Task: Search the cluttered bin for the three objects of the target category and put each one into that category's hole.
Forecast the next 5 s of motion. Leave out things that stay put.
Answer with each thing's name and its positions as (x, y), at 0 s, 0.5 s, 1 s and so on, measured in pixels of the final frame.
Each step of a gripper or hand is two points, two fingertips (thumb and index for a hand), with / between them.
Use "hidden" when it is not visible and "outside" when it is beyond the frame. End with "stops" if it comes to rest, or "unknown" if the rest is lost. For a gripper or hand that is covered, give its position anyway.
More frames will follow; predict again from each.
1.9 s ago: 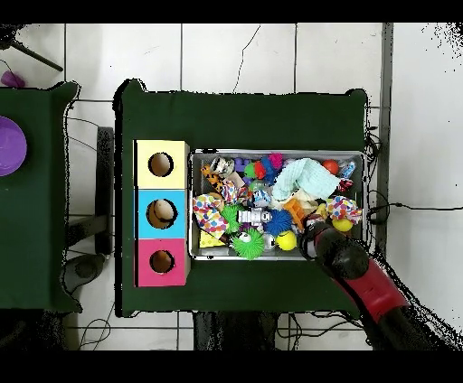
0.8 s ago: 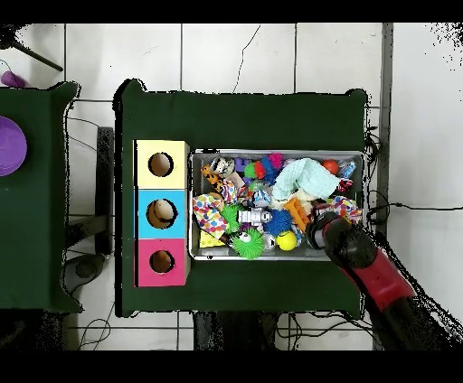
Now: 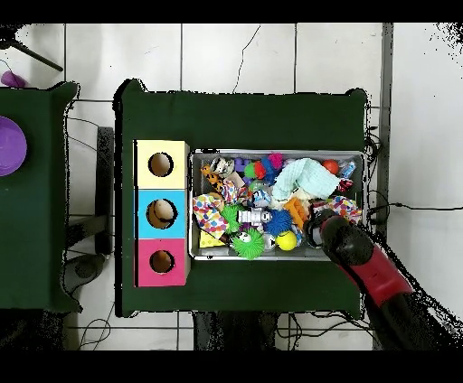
cream knitted cloth: (307, 201) (306, 200) (306, 200) (306, 200) (307, 200) (310, 200) (315, 200) (317, 199) (309, 199) (291, 195) (274, 187)
long orange building block: (297, 215) (296, 214) (296, 214) (296, 214) (298, 215) (302, 217) (304, 215) (306, 215) (299, 213) hidden (302, 210)
gripper: (314, 205)/(318, 217) (312, 201)/(316, 213) (312, 202)/(315, 209) (315, 205)/(315, 205) (316, 204)/(316, 204) (329, 204)/(329, 204) (344, 200)/(344, 200) (345, 201)/(345, 201) (324, 208)/(324, 208) (288, 198)/(288, 198) (265, 190)/(265, 190)

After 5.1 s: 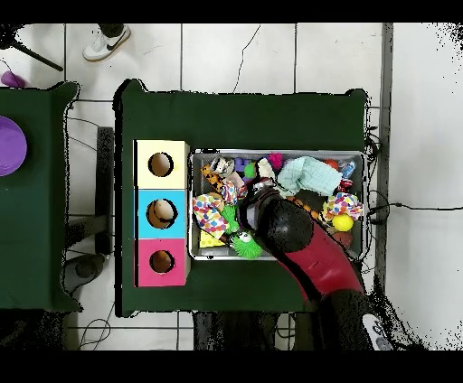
cream knitted cloth: (271, 186) (262, 181) (257, 182) stops
gripper: (263, 189)/(263, 189) (256, 179)/(256, 179) (254, 175)/(255, 180) (254, 176)/(256, 191) (309, 188)/(309, 203) (351, 215)/(350, 229) (333, 214)/(333, 228) (317, 215)/(317, 228) (312, 219)/(312, 232) (308, 222)/(308, 234) (313, 221)/(313, 233)

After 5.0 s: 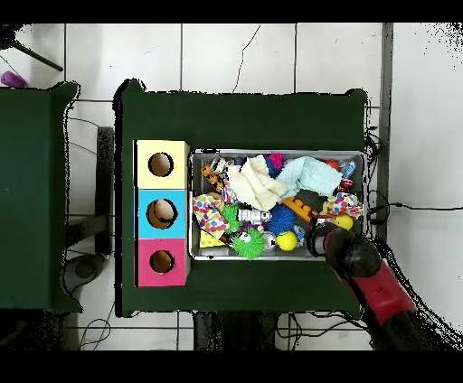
gripper: (313, 219)/(314, 232) (318, 211)/(320, 224) (338, 206)/(339, 220) (348, 210)/(349, 223) (343, 206)/(344, 219) (342, 203)/(342, 216) (330, 201)/(331, 214) (323, 202)/(325, 215) (320, 216)/(320, 229) (317, 213)/(318, 225) (324, 210)/(325, 223)

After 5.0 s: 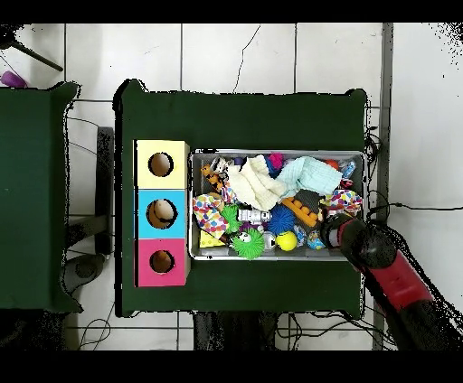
gripper: (324, 210)/(325, 223) (335, 205)/(337, 218) (343, 204)/(345, 217) (339, 211)/(340, 224) (339, 209)/(340, 222) (338, 205)/(340, 218) (331, 201)/(332, 214) (327, 202)/(328, 215) (330, 205)/(331, 218) (331, 201)/(331, 213) (330, 202)/(331, 212)

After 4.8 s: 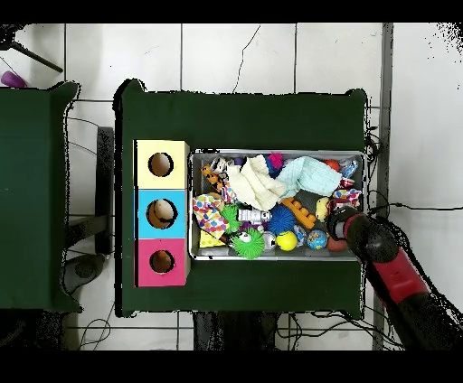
polka-dot cloth: (345, 199) (344, 201) (344, 201) (346, 200) (353, 200) (364, 200) (338, 195) (318, 197) (301, 199) (282, 200) (268, 200)
pale yellow plush toy: (323, 209) (321, 210) (321, 210) (320, 210) (327, 212) (334, 215) (308, 211) (292, 211) (277, 211) (257, 210) (240, 206)
gripper: (331, 201)/(331, 213) (331, 206)/(331, 207) (331, 206)/(331, 206) (330, 206)/(330, 206) (336, 209)/(336, 209) (350, 210)/(350, 210) (324, 207)/(324, 207) (295, 208)/(295, 208) (291, 208)/(291, 208) (269, 208)/(269, 208) (254, 206)/(254, 206)

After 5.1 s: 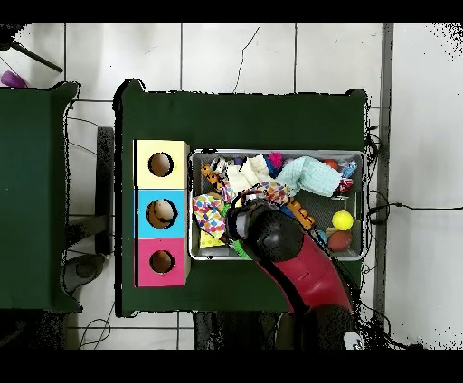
polka-dot cloth: (267, 200) (241, 208) (239, 215) stops
pale yellow plush toy: (239, 206) (229, 197) (228, 196) (227, 195) hidden hidden (227, 195) stops
orange bowl: hidden hidden (11, 54) (6, 71) (2, 144) (4, 190) stops
human hand: outside outside (1, 38)/(10, 40) (1, 55)/(12, 57) (1, 120)/(9, 125) (1, 150)/(7, 162) outside outside outside outside outside
gripper: (254, 205)/(254, 205) (265, 196)/(267, 211) (275, 196)/(277, 211) (262, 189)/(263, 205) (235, 184)/(236, 199) (254, 174)/(256, 189) (297, 174)/(301, 188) (308, 162)/(318, 174) (298, 141)/(311, 150) (289, 128)/(303, 136) (269, 119)/(283, 128)

